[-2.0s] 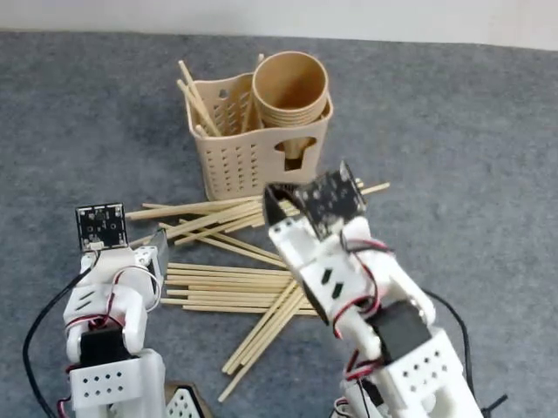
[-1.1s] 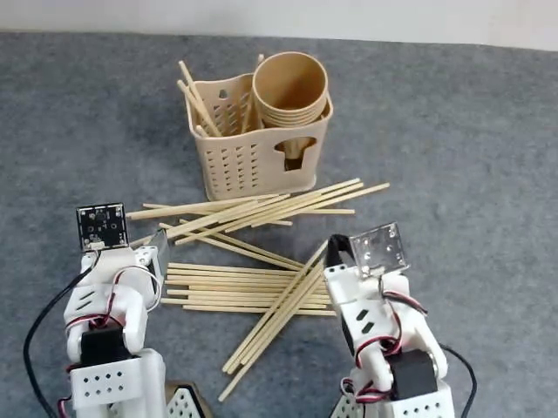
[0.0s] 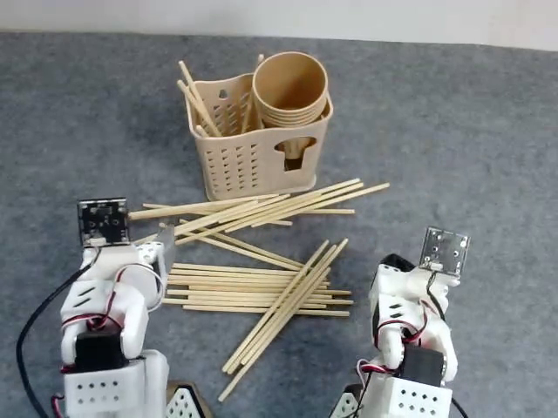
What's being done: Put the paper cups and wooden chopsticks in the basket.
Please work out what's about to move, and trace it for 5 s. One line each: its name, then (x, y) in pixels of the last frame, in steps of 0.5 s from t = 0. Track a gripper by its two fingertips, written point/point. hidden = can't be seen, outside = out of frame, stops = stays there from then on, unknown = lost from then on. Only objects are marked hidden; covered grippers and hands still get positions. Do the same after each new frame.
wooden chopstick: (276, 306) (276, 306) (276, 306) (276, 306) (271, 309) (253, 293) (232, 264) (208, 216) (184, 169) (180, 143) (190, 131)
wooden chopstick: (282, 309) (282, 309) (282, 309) (282, 309) (279, 304) (258, 291) (236, 265) (212, 217) (188, 169) hidden hidden
wooden chopstick: (275, 334) (275, 334) (275, 334) (275, 334) (287, 345) stops
wooden chopstick: (225, 268) (225, 268) (225, 268) (225, 268) (218, 266) (214, 264) stops
wooden chopstick: (232, 248) (232, 248) (232, 248) (232, 248) (227, 244) (222, 241) stops
left gripper: (146, 235)/(171, 224) (197, 242)/(235, 250) (254, 253)/(284, 273) (279, 259)/(306, 280) (282, 264)/(296, 274) (280, 260)/(291, 268) (264, 236)/(274, 242) (228, 184)/(239, 187) (191, 132)/(204, 132) (180, 97)/(195, 97) (187, 75)/(204, 76)
right gripper: (387, 257)/(394, 254) (387, 257)/(394, 254) (400, 259)/(407, 257) (402, 260)/(409, 258) stops

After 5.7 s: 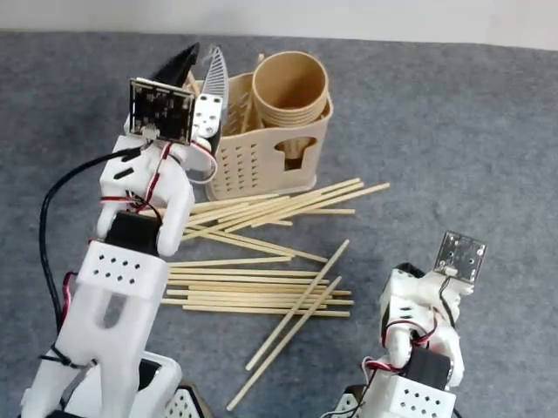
wooden chopstick: (298, 304) (298, 304) (298, 304) (298, 304) (298, 304) (298, 304) (293, 303) (287, 302) (285, 301) (277, 296) (266, 289)
left gripper: (197, 44)/(215, 46) (187, 74)/(207, 77) (214, 140)/(234, 144) (248, 194)/(266, 201) (269, 234)/(285, 243) (290, 273)/(305, 285) (296, 282)/(307, 292) (298, 283)/(306, 290) (296, 283)/(303, 288) (295, 280)/(302, 285) (296, 273)/(303, 278)

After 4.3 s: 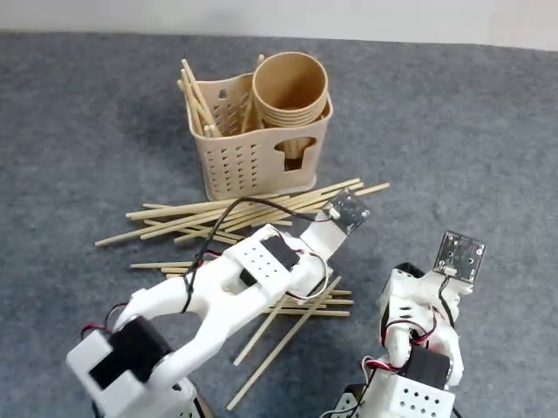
wooden chopstick: (284, 300) (266, 289) hidden hidden hidden (192, 163) (167, 92) (183, 100) (198, 108) (207, 114) (206, 117)
left gripper: (293, 282)/(300, 287) (299, 276)/(306, 281) (293, 269)/(299, 274) (276, 252)/(283, 257) (227, 194)/(236, 197) (181, 125)/(192, 125) (146, 49)/(159, 47) (166, 50)/(182, 49) (185, 51)/(205, 51) (210, 91)/(230, 93) (241, 188)/(259, 195)

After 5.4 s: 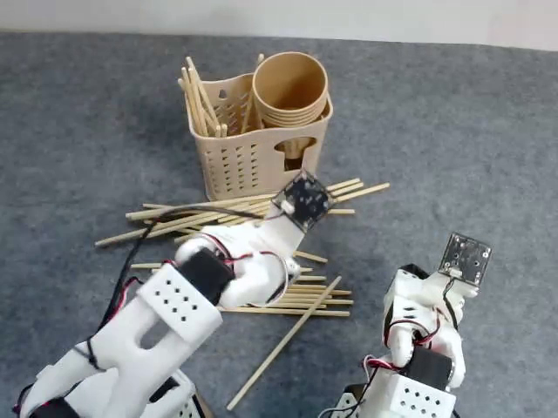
wooden chopstick: (284, 343) (284, 343) (288, 344) (290, 344) (282, 340) hidden hidden hidden (251, 228) (212, 167) (193, 99)
left gripper: (267, 266)/(282, 277) (276, 310)/(291, 323) (282, 317)/(296, 332) (293, 323)/(303, 333) (300, 327)/(307, 333) (300, 316)/(307, 322) (297, 296)/(304, 302) (289, 258)/(296, 263) (261, 196)/(269, 199) (203, 132)/(213, 133) (174, 63)/(186, 62)

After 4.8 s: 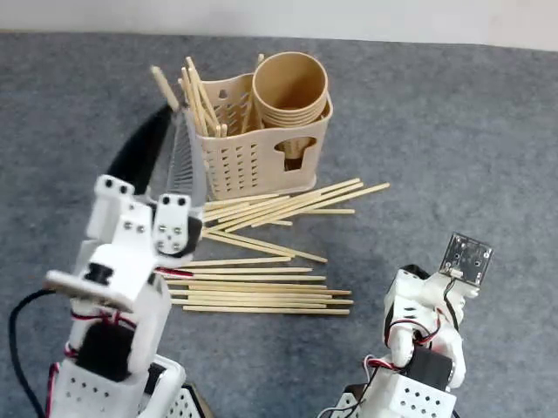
wooden chopstick: (194, 139) (195, 58) (207, 66) (207, 116) stops
wooden chopstick: (266, 311) (266, 311) (266, 311) (266, 311) (266, 311) (266, 311) (266, 310) (267, 309) (268, 305) (268, 301) (267, 297)
wooden chopstick: (244, 303) (244, 303) (244, 303) (244, 303) (244, 303) (244, 303) (244, 303) (245, 302) (247, 300) (249, 296) (249, 292)
wooden chopstick: (270, 300) (270, 300) (270, 300) (270, 300) (270, 300) (270, 300) (271, 299) (271, 299) (272, 295) (273, 291) (274, 287)
wooden chopstick: (246, 285) (246, 285) (246, 285) (246, 285) (246, 285) (246, 285) (246, 285) (246, 284) (248, 281) (252, 279) (254, 276)
left gripper: (172, 104)/(184, 105) (180, 18)/(192, 17) (192, 10)/(205, 9) (174, 33)/(196, 31) (160, 81)/(183, 79) (185, 186)/(208, 192) (211, 250)/(232, 264) (225, 278)/(243, 296) (235, 290)/(250, 310) (235, 288)/(249, 307) (236, 284)/(250, 303)

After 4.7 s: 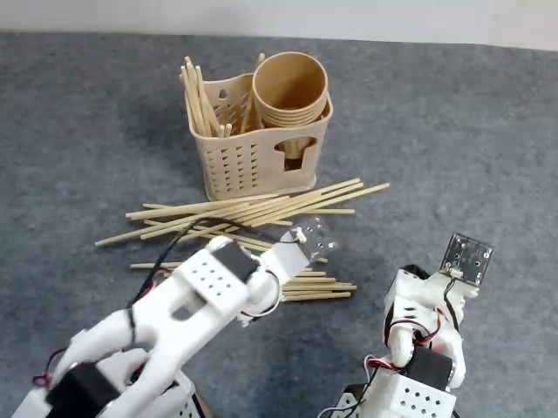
wooden chopstick: (268, 300) (266, 295) (265, 291) (263, 287) (263, 289) (263, 289) (263, 289) (267, 281) (263, 281) (256, 279) (256, 275)
wooden chopstick: (249, 294) (249, 291) (249, 287) (249, 284) (249, 285) (249, 285) (249, 285) (253, 280) (250, 281) (249, 278) (252, 273)
wooden chopstick: (274, 289) (274, 286) (274, 282) (274, 280) (274, 280) (274, 280) (274, 279) (273, 272) stops
wooden chopstick: (253, 286) (253, 283) (253, 279) (253, 277) (253, 277) (253, 277) (253, 277) (254, 272) (253, 272) (252, 274) (258, 272)
wooden chopstick: (270, 282) (270, 279) (270, 276) (269, 273) (269, 273) (269, 273) (269, 273) (268, 266) (264, 265) (258, 264) (248, 265)
wooden chopstick: (254, 278) (254, 275) (254, 272) (254, 269) (254, 269) (254, 269) (254, 268) (252, 263) (250, 263) stops
wooden chopstick: (245, 273) (244, 270) (244, 268) (243, 266) (243, 266) (243, 266) (243, 265) (243, 259) stops
wooden chopstick: (232, 269) (232, 267) (232, 265) (232, 263) (232, 263) (232, 263) (232, 262) (232, 254) stops
wooden chopstick: (253, 241) (253, 241) (253, 241) (253, 241) (253, 241) (253, 241) (253, 241) (253, 231) stops
left gripper: (235, 286)/(248, 306) (237, 282)/(251, 301) (240, 277)/(253, 296) (241, 273)/(254, 292) (227, 282)/(241, 301) (226, 280)/(242, 302) (227, 274)/(241, 295) (239, 273)/(248, 289) (235, 282)/(242, 293) (228, 294)/(235, 303) (235, 279)/(242, 287)

